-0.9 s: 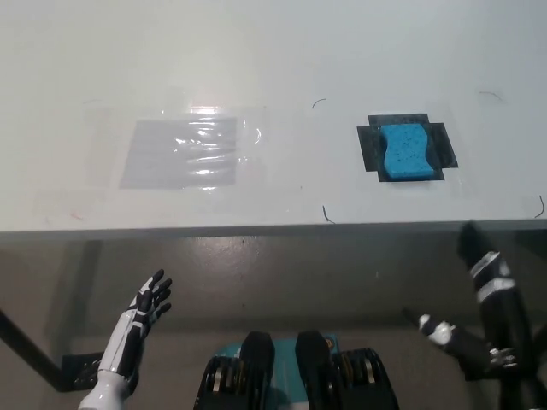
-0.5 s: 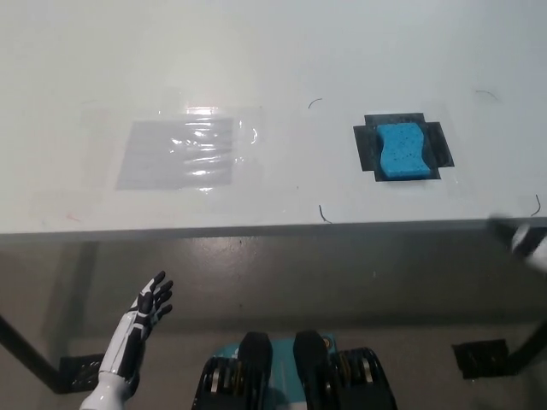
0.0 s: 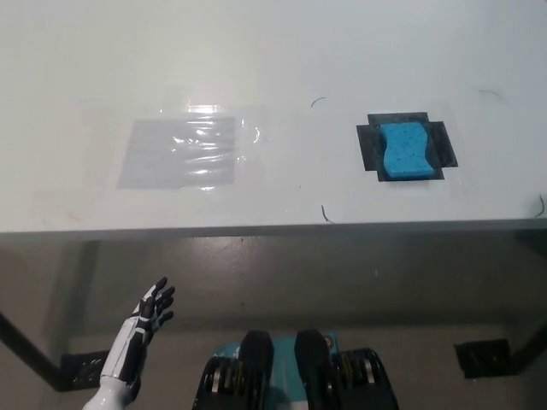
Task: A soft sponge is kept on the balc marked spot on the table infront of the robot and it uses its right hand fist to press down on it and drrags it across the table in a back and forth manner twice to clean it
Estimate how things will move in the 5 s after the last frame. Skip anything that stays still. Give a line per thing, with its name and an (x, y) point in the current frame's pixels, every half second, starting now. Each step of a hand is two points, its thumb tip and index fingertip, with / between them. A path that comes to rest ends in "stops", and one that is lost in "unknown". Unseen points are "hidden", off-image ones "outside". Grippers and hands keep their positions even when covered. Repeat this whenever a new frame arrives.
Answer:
blue sponge: (407, 151) (407, 151) (407, 151) (403, 152) (402, 153) (361, 158) (261, 182) (268, 181) (407, 161) hidden hidden
left hand: (150, 298)/(166, 278) (152, 300)/(166, 281) (156, 305)/(170, 285) (161, 306)/(174, 286) (162, 306)/(176, 285) stops
right hand: outside (487, 15)/(527, 10) (399, 95)/(445, 85) (375, 124)/(421, 114) (373, 130)/(417, 118) (327, 137)/(372, 123) (221, 167)/(263, 154) (230, 168)/(272, 153) (381, 148)/(421, 130) outside outside

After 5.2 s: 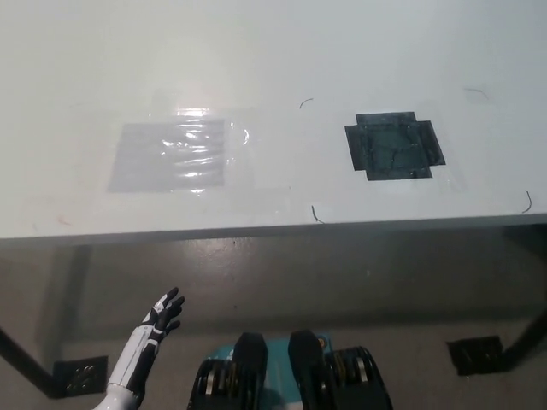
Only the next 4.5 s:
blue sponge: hidden (418, 161) (374, 164) (384, 156) stops
left hand: (165, 310)/(177, 289) (166, 310)/(178, 289) (166, 310)/(178, 290) (166, 314)/(177, 293) (167, 318)/(177, 298) (167, 319)/(177, 300) (167, 318)/(177, 298) (166, 313)/(176, 292) (164, 307)/(175, 287) (164, 306)/(175, 286)
right hand: outside (399, 141)/(441, 133) (346, 142)/(391, 134) (370, 135)/(391, 120) (399, 112)/(455, 56) (420, 173)/(491, 99) (415, 323)/(477, 239) (401, 378)/(446, 298) (393, 368)/(433, 290) (392, 368)/(432, 290)

